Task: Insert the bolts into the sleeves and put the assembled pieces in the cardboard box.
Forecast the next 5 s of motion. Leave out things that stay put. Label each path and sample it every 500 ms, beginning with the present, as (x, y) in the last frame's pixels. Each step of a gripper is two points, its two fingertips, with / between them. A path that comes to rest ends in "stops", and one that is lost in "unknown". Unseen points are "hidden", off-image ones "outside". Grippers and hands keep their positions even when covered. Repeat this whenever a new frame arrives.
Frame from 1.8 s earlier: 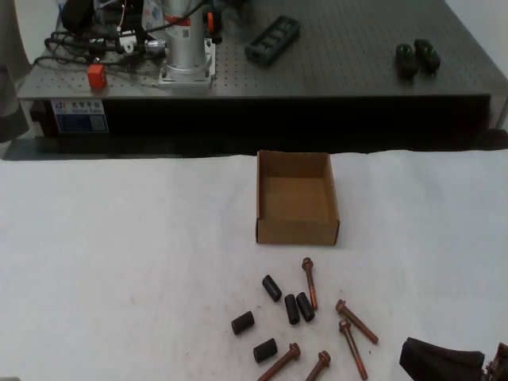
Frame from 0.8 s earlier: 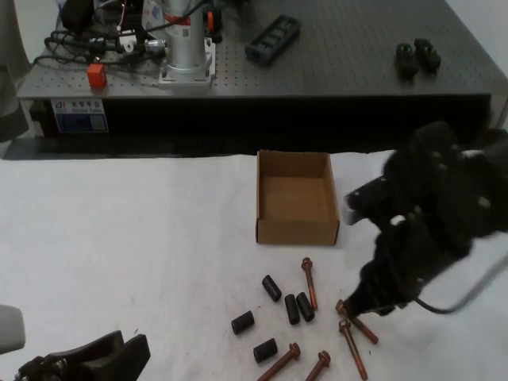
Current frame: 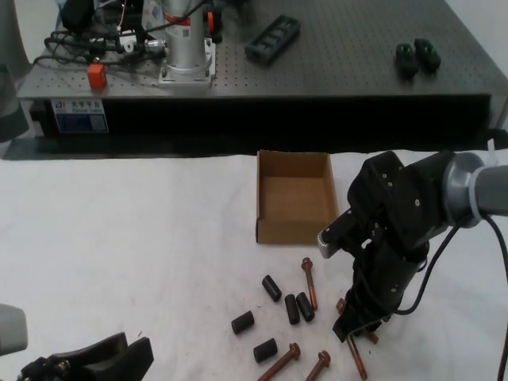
copper bolt: (356, 321) (359, 318) (373, 264) (377, 268) (381, 272) (355, 215) (317, 143) (312, 171) (308, 187) (299, 189) (288, 185)
black sleeve: (243, 322) (243, 322) (243, 322) (242, 323) (242, 324) (266, 290) (301, 243) (303, 236) (302, 217) (297, 196) (290, 179)
left gripper: (124, 337)/(149, 345) (157, 371)/(181, 379) (221, 317)/(241, 330) (227, 319)/(243, 332) (233, 321)/(245, 334) (264, 288)/(273, 300) (302, 242)/(309, 253) (305, 235)/(312, 245) (305, 215)/(312, 224) (296, 196)/(306, 203) (283, 182)/(295, 187)
right gripper: (349, 327)/(369, 316) (353, 321)/(364, 314) (366, 260)/(376, 255) (369, 261)/(379, 256) (371, 262)/(382, 258) (347, 203)/(358, 198) (312, 131)/(322, 124) (305, 160)/(315, 154) (301, 176)/(312, 169) (324, 225)/(338, 211) (364, 299)/(382, 275)

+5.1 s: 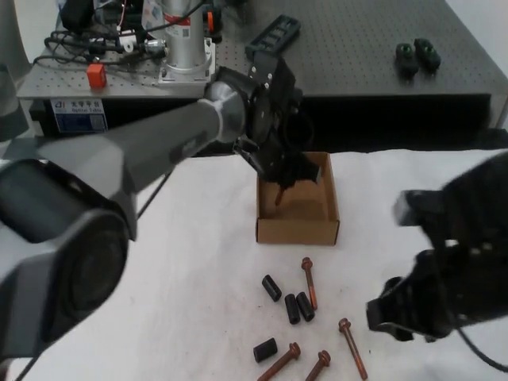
copper bolt: (286, 184) (285, 197) (284, 203) hidden hidden hidden hidden hidden hidden hidden hidden
copper bolt: (353, 348) (353, 348) (358, 347) (389, 318) (402, 339) (403, 346) (402, 347) (402, 348) (402, 348) (375, 288) (348, 228)
copper bolt: (279, 364) (279, 364) (279, 364) (279, 364) (277, 361) (278, 353) (289, 345) (290, 349) (294, 362) stops
black sleeve: (288, 176) (286, 192) (286, 198) hidden hidden hidden hidden hidden hidden hidden hidden
black sleeve: (265, 350) (265, 350) (265, 350) (265, 350) (264, 354) (265, 350) (274, 339) (277, 342) (275, 344) (289, 308) (302, 273)
left gripper: (280, 179)/(293, 183) (279, 195)/(292, 198) (271, 165)/(287, 171) (242, 251)/(265, 269) (253, 341)/(268, 359) (258, 352)/(270, 367) (268, 340)/(280, 353) (273, 330)/(288, 344) (268, 343)/(279, 355) (284, 306)/(295, 319) (301, 270)/(311, 284)
right gripper: (371, 314)/(391, 287) (355, 340)/(374, 327) (351, 348)/(365, 342) (380, 307)/(392, 302) (392, 324)/(403, 319) (393, 330)/(404, 326) (392, 331)/(403, 326) (392, 332)/(403, 327) (392, 332)/(403, 327) (366, 273)/(376, 267) (339, 213)/(349, 207)

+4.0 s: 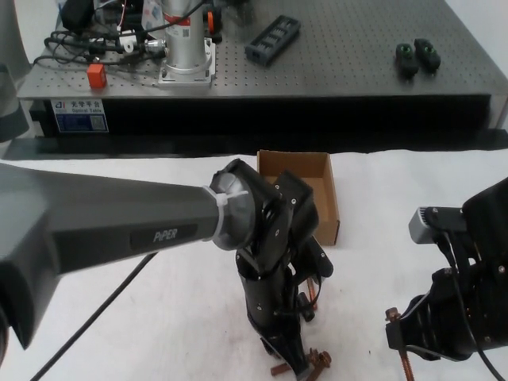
copper bolt: hidden hidden hidden (284, 203) (284, 203) (284, 203) (284, 203) (284, 203) (271, 201) (270, 196) (275, 198)
copper bolt: (402, 348) (375, 288) (348, 228) (321, 167) (320, 178) (319, 188) (283, 149) (290, 200) (304, 214) hidden (306, 217)
black sleeve: hidden hidden hidden (286, 198) (286, 198) (286, 198) (286, 198) (286, 198) (274, 195) (272, 190) (277, 192)
black sleeve: (275, 344) (289, 308) (302, 273) (315, 237) (316, 234) (313, 217) (283, 151) (291, 194) (307, 210) hidden (311, 214)
left gripper: (268, 343)/(279, 355) (284, 306)/(295, 319) (301, 270)/(311, 284) (317, 233)/(327, 248) (318, 229)/(327, 243) (317, 211)/(325, 224) (278, 148)/(292, 154) (283, 195)/(297, 198) (260, 184)/(279, 190) (207, 178)/(228, 187) (227, 226)/(248, 234)
right gripper: (392, 332)/(403, 327) (366, 273)/(376, 267) (339, 213)/(349, 207) (313, 154)/(322, 147) (311, 165)/(321, 158) (304, 187)/(319, 175) (388, 162)/(398, 144) (387, 262)/(425, 236) (340, 272)/(361, 249) (303, 274)/(321, 269) (310, 280)/(321, 276)

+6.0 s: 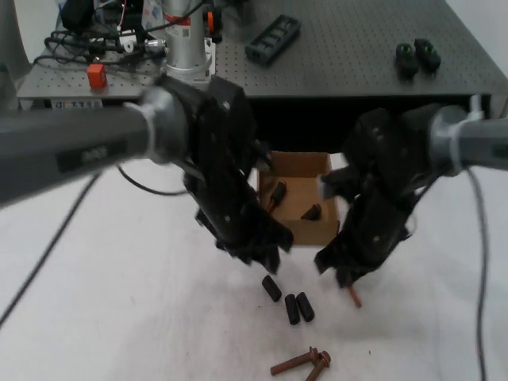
copper bolt: (348, 283) (374, 289) (400, 295) (403, 281) (340, 189) (301, 135) (299, 136) (297, 138) (292, 148) (286, 164) (282, 199)
black sleeve: (271, 288) (271, 288) (271, 288) (272, 277) (288, 235) (296, 205) (294, 194) (293, 184) (290, 171) (287, 157) (283, 192)
left gripper: (246, 261)/(273, 270) (252, 273)/(275, 277) (258, 285)/(277, 285) (266, 283)/(280, 281) (284, 239)/(294, 244) (295, 208)/(302, 218) (294, 197)/(302, 206) (293, 186)/(301, 194) (287, 173)/(297, 180) (276, 160)/(290, 163) (275, 197)/(288, 198)
right gripper: (341, 283)/(352, 279) (367, 288)/(378, 283) (393, 293)/(404, 288) (395, 277)/(407, 272) (332, 184)/(343, 178) (293, 129)/(303, 121) (291, 132)/(302, 122) (289, 134)/(301, 123) (336, 155)/(351, 141) (416, 189)/(437, 171) (371, 277)/(395, 243)

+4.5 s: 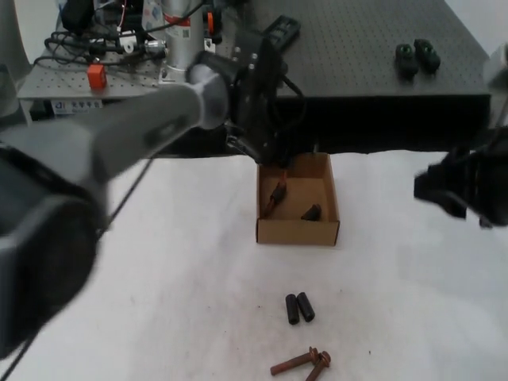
copper bolt: (286, 164) (282, 199) (298, 210) hidden hidden hidden hidden (296, 213) stops
copper bolt: (294, 362) (294, 362) (294, 362) (294, 362) (294, 362) (294, 360) (297, 346) (300, 231) (308, 168) stops
black sleeve: (287, 157) (283, 192) (302, 208) hidden hidden hidden hidden (299, 210) stops
black sleeve: (306, 306) (306, 306) (306, 306) (339, 300) (373, 293) hidden hidden (356, 327) (324, 272) (303, 231) (305, 217)
black sleeve: (292, 309) (292, 309) (292, 309) hidden hidden hidden hidden (281, 310) stops
left gripper: (276, 160)/(290, 163) (275, 197)/(288, 198) (238, 115)/(258, 119) (253, 202)/(272, 212) (267, 289)/(286, 304) (281, 348)/(294, 364) (291, 340)/(299, 352) (299, 220)/(307, 228) (311, 151)/(318, 159) (315, 150)/(322, 158) (313, 147)/(320, 155)
right gripper: (416, 189)/(437, 171) (371, 277)/(395, 243) (301, 306)/(319, 298) (334, 302)/(351, 296) (368, 298)/(383, 293) (401, 304)/(414, 299) (415, 306)/(428, 299) (375, 323)/(386, 313) (315, 282)/(324, 272) (294, 240)/(303, 231) (295, 226)/(304, 218)

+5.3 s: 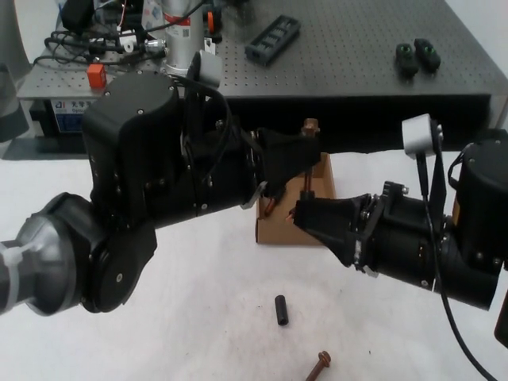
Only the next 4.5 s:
copper bolt: (309, 165) (313, 158) (316, 157) (316, 182) (316, 202) stops
copper bolt: (315, 371) (315, 371) (315, 371) (315, 371) (315, 371) (315, 371) (315, 371) hidden hidden (322, 179)
black sleeve: (306, 208) (311, 174) (314, 151) (313, 177) (313, 197) stops
black sleeve: (281, 310) (281, 310) (281, 310) (280, 309) (273, 308) (217, 300) (152, 301) (154, 310) (202, 302) (251, 295)
left gripper: (312, 146)/(319, 154) (297, 194)/(307, 203) (283, 240)/(296, 249) (276, 282)/(290, 285) (265, 315)/(279, 313) (210, 306)/(224, 306) (144, 306)/(160, 308) (146, 315)/(162, 319) (197, 306)/(210, 314) (249, 297)/(257, 310)
right gripper: (295, 216)/(305, 208) (302, 178)/(313, 170) (309, 144)/(321, 137) (315, 127)/(331, 119) (328, 132)/(349, 124) (339, 250)/(366, 247) (309, 356)/(337, 359) (303, 354)/(327, 353) (307, 286)/(325, 282) (311, 218)/(323, 211)

